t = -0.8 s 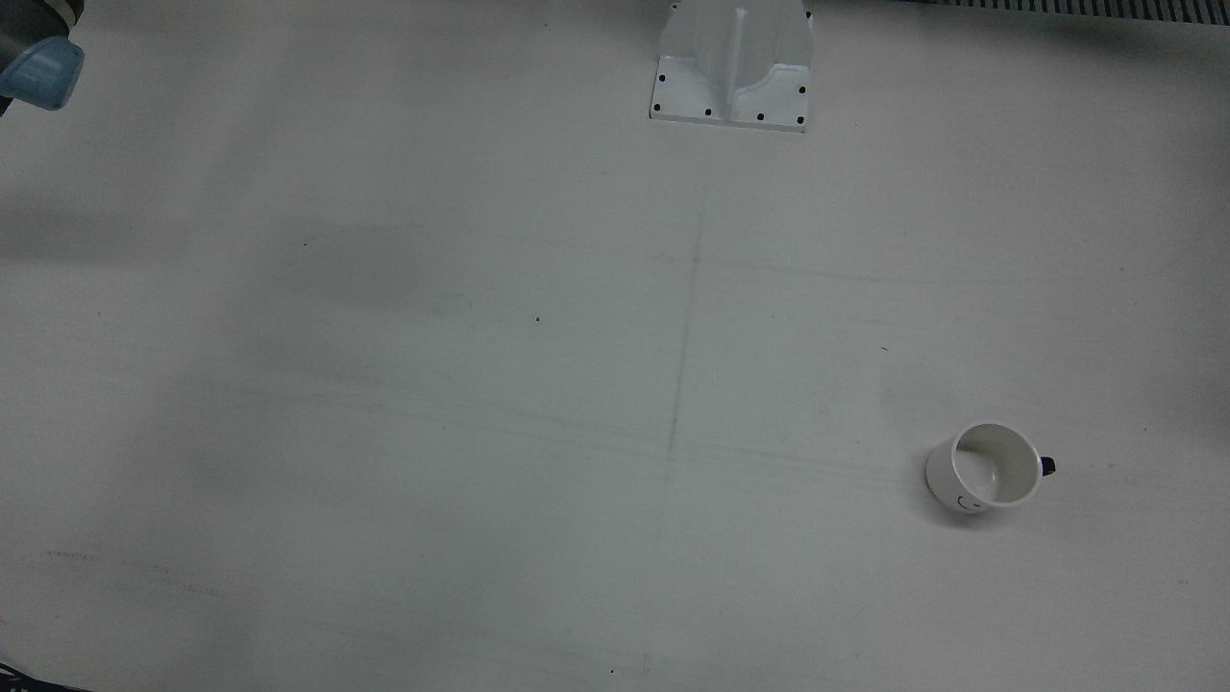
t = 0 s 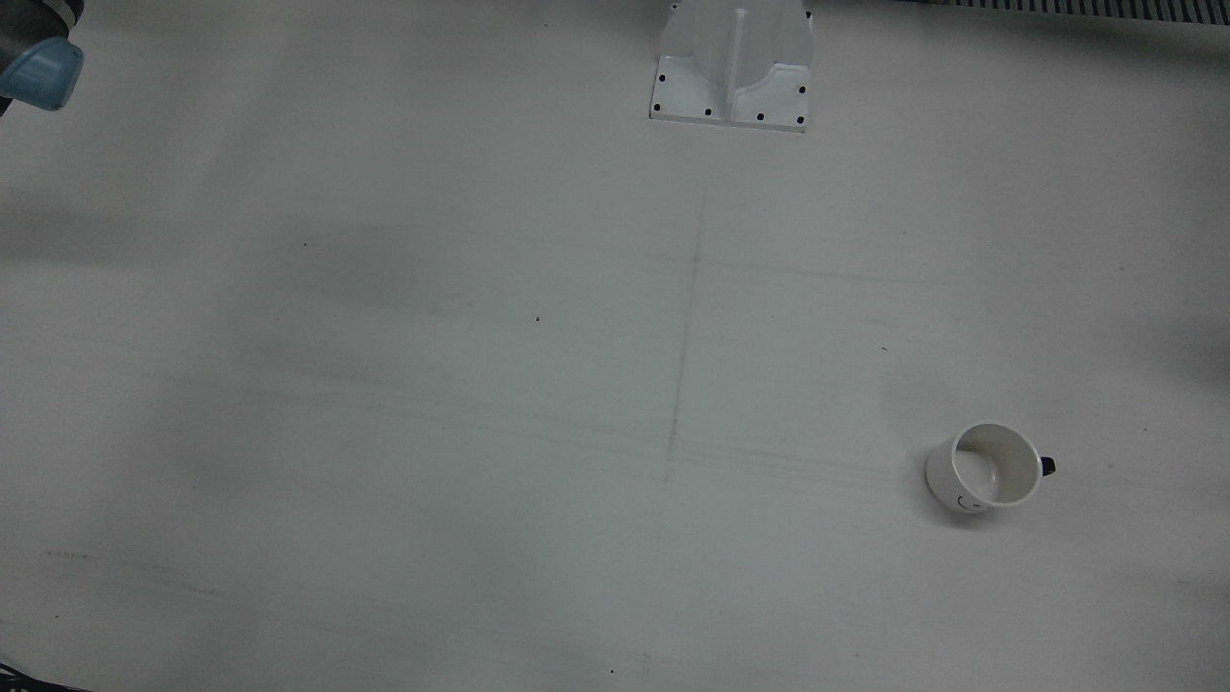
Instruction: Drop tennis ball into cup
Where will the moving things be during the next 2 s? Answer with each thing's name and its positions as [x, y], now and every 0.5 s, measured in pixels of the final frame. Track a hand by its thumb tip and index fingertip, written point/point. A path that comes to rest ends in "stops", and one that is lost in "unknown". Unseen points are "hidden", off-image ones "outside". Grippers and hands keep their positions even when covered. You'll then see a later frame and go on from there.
yellow-green tennis ball: hidden hidden [1080, 434] [1034, 447] [992, 459]
white and black robot hand: outside outside [1066, 391]/[1031, 430] [1055, 393]/[1009, 464] [1045, 394]/[988, 496]

